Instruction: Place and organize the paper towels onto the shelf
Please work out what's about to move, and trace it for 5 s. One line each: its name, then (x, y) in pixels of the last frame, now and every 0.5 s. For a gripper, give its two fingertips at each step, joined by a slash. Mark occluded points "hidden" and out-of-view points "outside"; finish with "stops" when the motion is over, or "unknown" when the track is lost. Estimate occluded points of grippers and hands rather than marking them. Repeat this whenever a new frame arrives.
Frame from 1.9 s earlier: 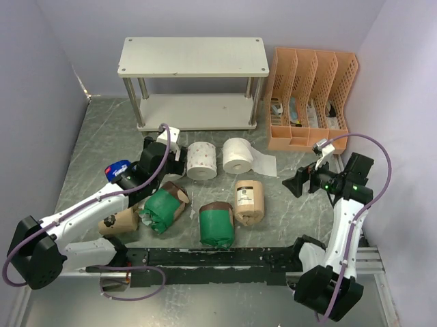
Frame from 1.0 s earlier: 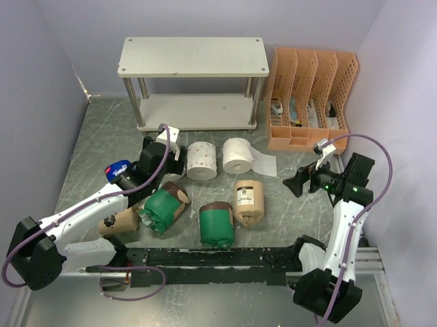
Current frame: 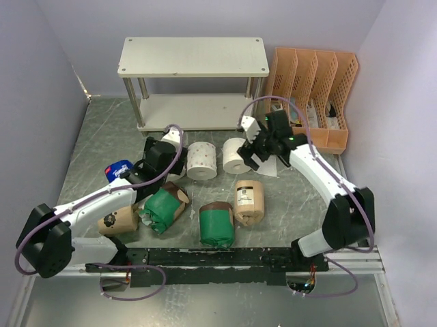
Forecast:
plain white paper towel roll: (238, 155) (238, 155) (234, 152) (227, 153) (224, 148) (225, 148) (240, 128) (251, 97) (251, 74) (257, 52) (254, 45)
robot's left gripper: (155, 151)/(177, 158) (145, 148)/(168, 152) (109, 148)/(133, 137) (102, 151)/(124, 137) (103, 152)/(126, 140) (104, 153)/(126, 142) (100, 153)/(121, 140) (96, 152)/(116, 138) (98, 152)/(119, 139) stops
robot's right gripper: (246, 163)/(258, 145) (242, 163)/(254, 145) (239, 162)/(247, 151) (236, 158)/(238, 157) (232, 150)/(234, 149) (236, 161)/(238, 161) (249, 144)/(251, 144) (258, 109)/(260, 110) (257, 89)/(258, 91) (271, 54)/(271, 56) (264, 57)/(264, 60)

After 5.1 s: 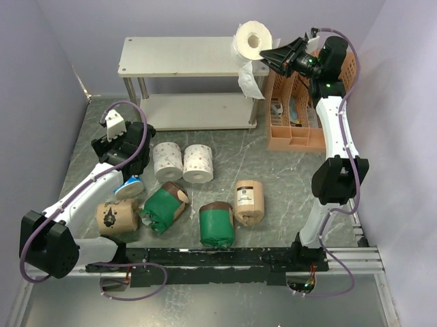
plain white paper towel roll: (252, 44) (245, 41) (241, 39) stops
dotted white paper towel roll: (198, 163) (198, 163) (198, 163) (198, 163) (198, 164) (197, 165) (193, 164) (184, 149) (200, 137) (203, 63) (210, 50)
robot's left gripper: (99, 152)/(120, 140) (99, 152)/(120, 140) (98, 153)/(119, 141) (98, 152)/(119, 139) (77, 167)/(91, 144) (69, 174)/(81, 150) (68, 174)/(81, 150) (69, 174)/(83, 150) stops
robot's right gripper: (261, 55)/(261, 57) (263, 36)/(264, 53) (254, 108)/(256, 101) (203, 174)/(212, 153) (208, 180)/(213, 165) (204, 173)/(207, 165) (203, 168)/(204, 166) (196, 155)/(197, 154) (214, 140)/(214, 141) (222, 71)/(222, 72) (224, 62)/(224, 63)

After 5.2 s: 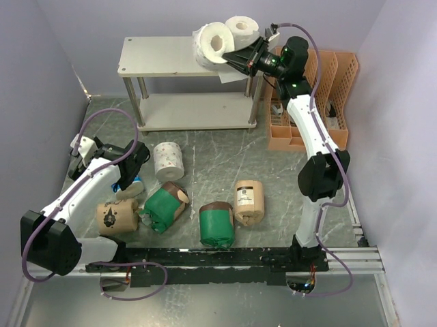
dotted white paper towel roll: (213, 46) (209, 41) (205, 37) stops
dotted white paper towel roll: (169, 161) (169, 161) (169, 161) (169, 161) (169, 161) (169, 161) (169, 161) (168, 162) (166, 161) (160, 150) (145, 100)
robot's left gripper: (70, 175)/(84, 152) (71, 175)/(85, 153) (71, 175)/(85, 152) (71, 174)/(85, 152) (70, 173)/(84, 150) (58, 176)/(70, 150) (68, 157)/(87, 137) (71, 153)/(92, 134) (69, 152)/(90, 133) (70, 157)/(89, 137) (70, 161)/(88, 140)
robot's right gripper: (224, 57)/(224, 58) (222, 49)/(224, 62) (226, 32)/(233, 40) (211, 95)/(225, 89) (205, 172)/(220, 160) (187, 166)/(198, 149) (163, 169)/(171, 151) (168, 170)/(174, 156) (168, 162)/(169, 159) (168, 138)/(171, 138) (153, 93)/(155, 93)

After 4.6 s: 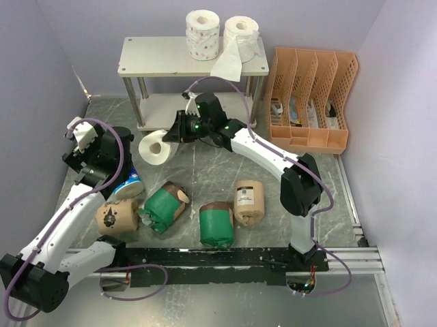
dotted white paper towel roll: (158, 147) (141, 88) (157, 67) (172, 48) (172, 43) stops
robot's left gripper: (70, 158)/(89, 138) (71, 161)/(89, 140) (73, 162)/(91, 142) (73, 163)/(91, 143) (73, 163)/(91, 143) (73, 163)/(90, 143) (75, 160)/(93, 141) (86, 148)/(110, 134) (105, 137)/(131, 131) (95, 140)/(120, 132) (79, 143)/(104, 133)
robot's right gripper: (166, 139)/(168, 139) (155, 81)/(158, 81) (183, 58)/(185, 60) (187, 45)/(188, 48) (190, 32)/(193, 39) (182, 25)/(189, 40) (154, 135)/(161, 110) (245, 180)/(256, 159) (246, 207)/(253, 184) (233, 234)/(231, 208) (226, 242)/(221, 215)

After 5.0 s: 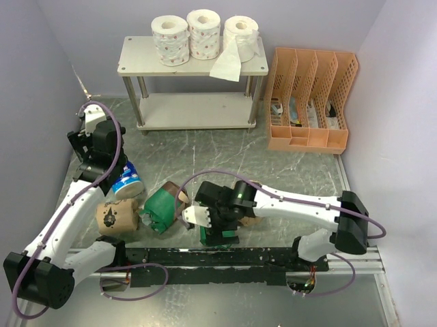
green and brown wrapped roll: (216, 224) (216, 225) (212, 217) (196, 190) (195, 164) (218, 141) (224, 117) (229, 108) (234, 99) stops
robot's left gripper: (79, 143)/(104, 133) (77, 144)/(102, 133) (76, 143)/(101, 132) (76, 144)/(101, 132) (75, 144)/(100, 131) (75, 143)/(100, 131) (74, 144)/(99, 132) (73, 144)/(98, 132) (70, 147)/(94, 134) (66, 149)/(90, 134) (66, 149)/(90, 134)
robot's right gripper: (226, 242)/(221, 215) (221, 238)/(216, 216) (219, 220)/(218, 218) (209, 172)/(210, 170) (201, 167)/(202, 165) (228, 144)/(229, 144) (231, 123)/(232, 124) (236, 97)/(236, 98) (237, 104)/(237, 105) (238, 92)/(241, 100) (216, 111)/(225, 122)

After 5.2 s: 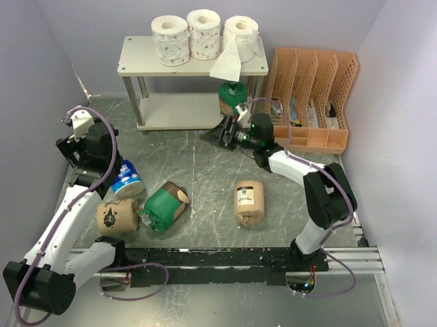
green and brown wrapped roll: (165, 206) (165, 206) (165, 206) (165, 205) (168, 197) (170, 190) (177, 166) (199, 131) (203, 111) (208, 105) (206, 103)
robot's right gripper: (201, 137)/(211, 142) (190, 197)/(198, 186) (183, 189)/(192, 176) (175, 192)/(184, 178) (174, 198)/(178, 189) (175, 196)/(175, 195) (182, 156)/(182, 154) (202, 131)/(202, 130) (204, 101)/(204, 100) (209, 109)/(209, 108) (207, 112)/(207, 91)

